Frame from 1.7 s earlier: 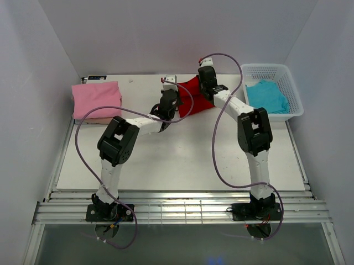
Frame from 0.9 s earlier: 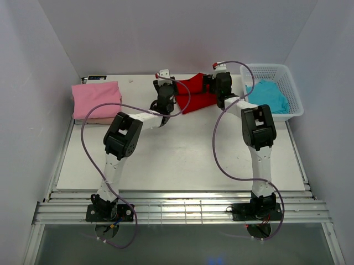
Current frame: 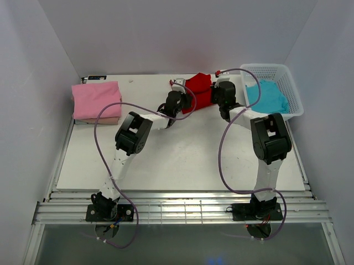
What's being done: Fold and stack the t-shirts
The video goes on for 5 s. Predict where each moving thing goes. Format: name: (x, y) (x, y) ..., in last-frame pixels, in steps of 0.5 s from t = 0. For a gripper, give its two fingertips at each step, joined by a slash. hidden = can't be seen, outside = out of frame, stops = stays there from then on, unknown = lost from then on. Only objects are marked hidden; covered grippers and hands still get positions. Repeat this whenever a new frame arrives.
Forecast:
red t-shirt: (197, 93) (196, 105) (194, 123) (192, 140) (188, 146) (185, 151) (185, 154) (184, 157) (184, 158) stops
robot's left gripper: (192, 96)/(192, 96) (190, 107)/(190, 107) (194, 138)/(194, 138) (189, 156)/(189, 156) (189, 162)/(189, 162) (188, 167)/(188, 167) (188, 168)/(188, 168) (184, 173)/(184, 173) (178, 173)/(178, 173) (167, 171)/(167, 171) (149, 158)/(161, 156)
robot's right gripper: (212, 92)/(213, 92) (213, 97)/(213, 97) (208, 110)/(209, 110) (204, 151)/(204, 150) (204, 153)/(204, 153) (195, 141)/(195, 141) (187, 135)/(187, 135) (190, 136)/(191, 136) (197, 152)/(198, 152) (199, 161)/(199, 161) (202, 162)/(202, 162)

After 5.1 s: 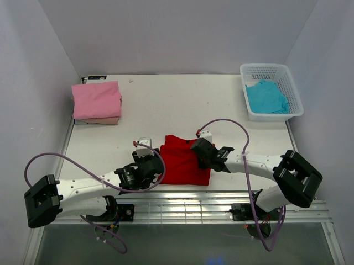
red t-shirt: (185, 161) (185, 161) (185, 161) (187, 161) (189, 161) (189, 160) (172, 142) (150, 115) (135, 93) (119, 82) (111, 76)
robot's left gripper: (147, 158)/(161, 156) (153, 156)/(166, 155) (157, 165)/(169, 165) (168, 166)/(178, 165) (177, 163)/(187, 163) (182, 162)/(184, 162) (164, 139)/(168, 139) (145, 114)/(148, 114) (127, 82)/(131, 82) (111, 78)/(115, 78) (104, 65)/(107, 65)
robot's right gripper: (202, 162)/(202, 162) (201, 162)/(201, 162) (201, 162)/(201, 162) (199, 162)/(200, 162) (199, 163)/(199, 162) (198, 163)/(199, 163) (193, 164)/(202, 161) (197, 167)/(206, 165) (189, 166)/(198, 163) (184, 163)/(192, 160) (179, 164)/(187, 160)

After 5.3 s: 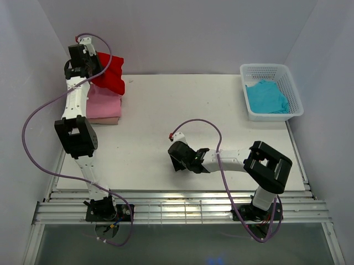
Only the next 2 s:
red t-shirt: (107, 73) (100, 85) (99, 89) (99, 92) (98, 92)
robot's left gripper: (100, 68)/(103, 68) (87, 83)/(90, 82) (86, 90)/(89, 89) (85, 96)/(89, 94) (47, 84)/(65, 71)
robot's right gripper: (175, 164)/(183, 161) (175, 165)/(183, 161) (174, 168)/(182, 164) (174, 169)/(182, 164) (181, 170)/(189, 166)

